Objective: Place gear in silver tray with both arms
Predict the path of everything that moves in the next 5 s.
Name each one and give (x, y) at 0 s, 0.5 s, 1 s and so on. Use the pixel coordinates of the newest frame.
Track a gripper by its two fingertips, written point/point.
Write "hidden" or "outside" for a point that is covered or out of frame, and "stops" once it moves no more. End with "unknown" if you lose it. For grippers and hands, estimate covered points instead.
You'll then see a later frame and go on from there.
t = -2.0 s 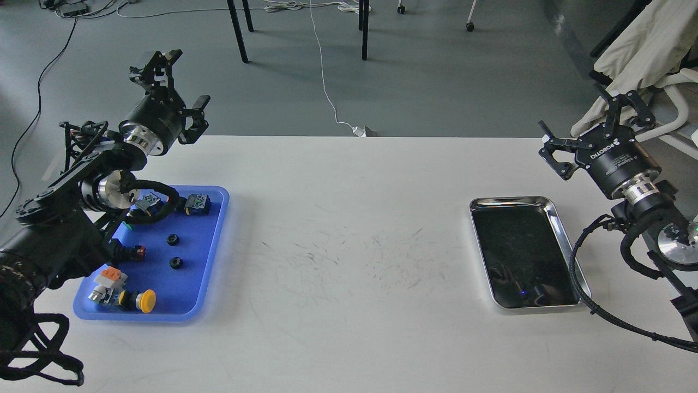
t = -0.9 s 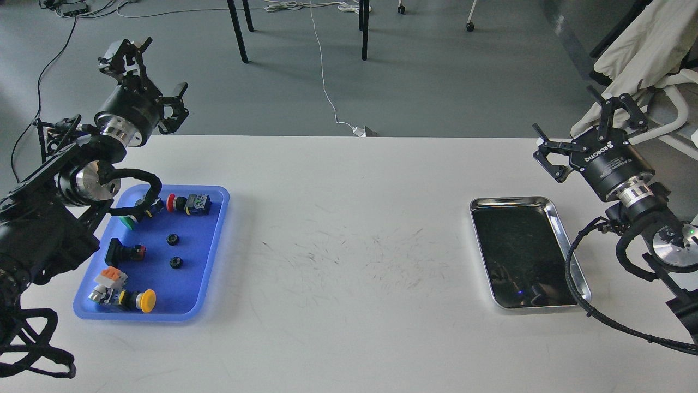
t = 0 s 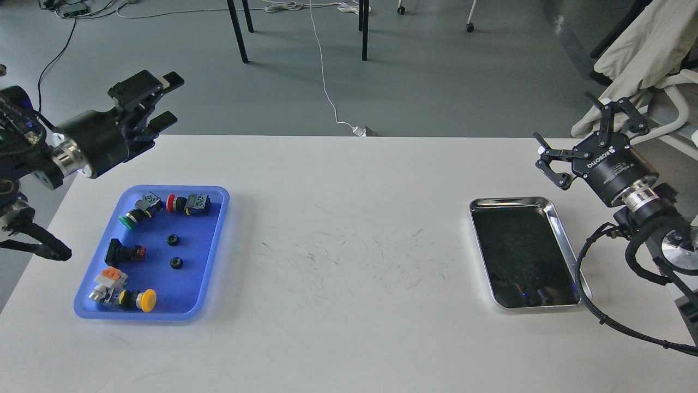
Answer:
robot's left gripper: (175, 78)/(171, 115) (243, 208)/(209, 194) (267, 214)/(232, 195) (216, 218)/(179, 198) (205, 235)/(171, 218) (192, 238)/(166, 227) (181, 243)/(171, 238) (175, 228)/(168, 226) (331, 194)/(324, 191) (414, 246)/(408, 243) (405, 260)/(395, 255)
robot's right gripper: (585, 94)/(538, 131) (597, 89)/(549, 126) (605, 90)/(556, 126) (605, 100)/(557, 136) (607, 105)/(558, 140) (608, 104)/(559, 139) (607, 103)/(559, 138) (607, 102)/(559, 138) (629, 99)/(580, 135) (658, 97)/(606, 135) (660, 98)/(608, 136)

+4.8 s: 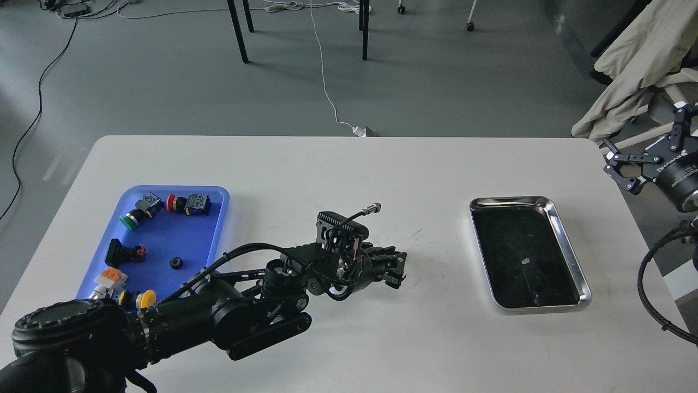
robot's left gripper: (403, 258)/(396, 254) (427, 261)/(392, 245) (427, 133)/(389, 141) (263, 36)/(272, 83) (214, 15)/(241, 63) (193, 14)/(223, 62) (182, 4)/(215, 53) (174, 2)/(209, 51) outside/(202, 48) outside/(195, 45) outside/(195, 44)
robot's right gripper: (660, 98)/(609, 136) (658, 98)/(607, 136) (625, 73)/(580, 119) (466, 141)/(482, 178) (383, 228)/(421, 236) (389, 261)/(429, 261) (383, 266)/(414, 262) (395, 253)/(419, 249) (390, 255)/(415, 253) stops

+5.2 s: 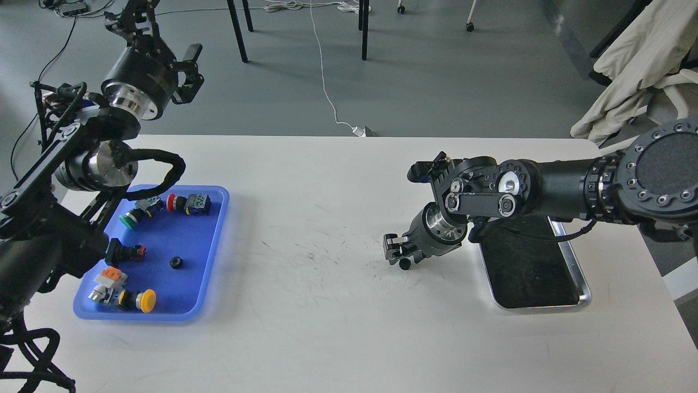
small black gear: (405, 263) (404, 264) (395, 237) (527, 207) (509, 234) stops
robot's left gripper: outside/(194, 44) outside/(192, 42) outside/(190, 42) outside/(192, 41) outside/(191, 42) outside/(191, 42) outside/(184, 43) (126, 40)/(146, 87) (104, 72)/(97, 107) (138, 159)/(114, 179) (187, 240)/(154, 230)
robot's right gripper: (393, 259)/(413, 258) (399, 260)/(405, 259) (395, 229)/(396, 229) (529, 205)/(529, 205) (509, 233)/(512, 234) (500, 223)/(538, 236) (498, 137)/(527, 165) outside/(615, 53) (589, 54)/(553, 102) (584, 124)/(542, 158) (553, 135)/(518, 172)

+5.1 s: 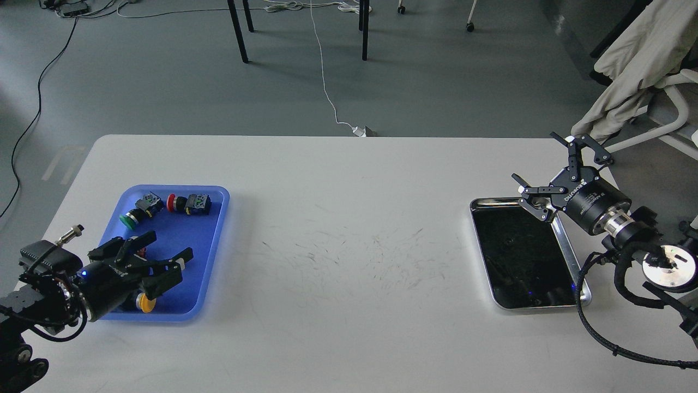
small black gear: (176, 262) (176, 262) (176, 262) (176, 262) (176, 262) (176, 262) (177, 263) (177, 263) (177, 263) (184, 256) (234, 200)
robot's left gripper: (191, 252)/(157, 237) (189, 269)/(157, 247) (195, 268)/(173, 251) (191, 269)/(172, 254) (188, 266)/(176, 257) (187, 237)/(178, 231) (200, 262)/(172, 240) (191, 270)/(167, 253) (192, 269)/(178, 259) (185, 262)/(183, 261) (210, 194)/(207, 192)

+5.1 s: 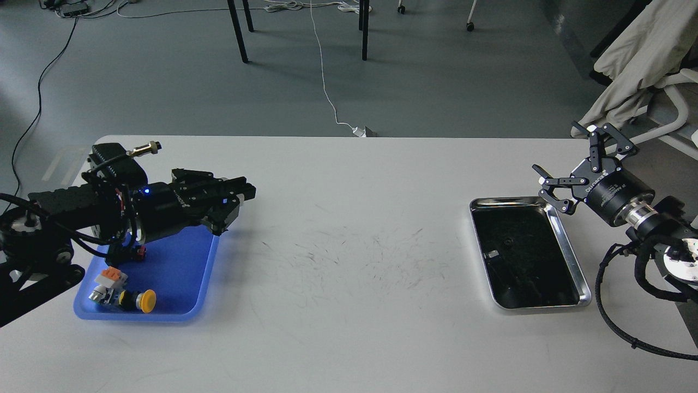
small black gear: (245, 187) (342, 231) (427, 276) (413, 269) (413, 264) (419, 268) stops
robot's left gripper: (236, 189)/(234, 187) (375, 240)/(373, 238) (434, 282)/(431, 278) (411, 272)/(408, 269) (424, 264)/(420, 260) (429, 273)/(417, 262) (439, 273)/(407, 246) (413, 149)/(379, 152) (336, 8)/(331, 54) (253, 30)/(270, 77) (228, 46)/(247, 90)
robot's right gripper: (570, 124)/(534, 162) (606, 127)/(568, 165) (610, 127)/(571, 164) (611, 127)/(571, 164) (611, 125)/(572, 162) (610, 127)/(571, 164) (603, 122)/(564, 160) (582, 94)/(549, 139) (552, 63)/(549, 115) (403, 150)/(439, 170) (389, 269)/(431, 264)

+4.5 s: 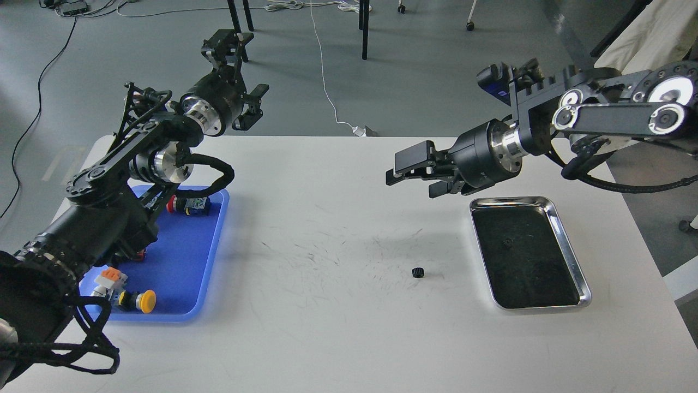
small black gear: (418, 272) (418, 272) (418, 272) (418, 272) (418, 272) (418, 272) (418, 272) (412, 257) (455, 226) (491, 243) (504, 269)
robot's left gripper: (249, 34)/(266, 80) (227, 46)/(247, 90) (214, 37)/(236, 81) (209, 35)/(231, 79) (202, 32)/(225, 76) (198, 31)/(221, 75) (192, 28)/(216, 73) (190, 28)/(215, 72) (190, 27)/(214, 72) (194, 30)/(217, 74) (195, 30)/(219, 75)
robot's right gripper: (395, 165)/(433, 181) (389, 276)/(431, 270) (395, 279)/(436, 270) (406, 276)/(445, 267) (408, 269)/(438, 265) (409, 269)/(435, 266) (415, 268)/(430, 267) (417, 263)/(418, 263) (436, 201)/(437, 201) (493, 247)/(495, 248) (508, 274)/(510, 275)

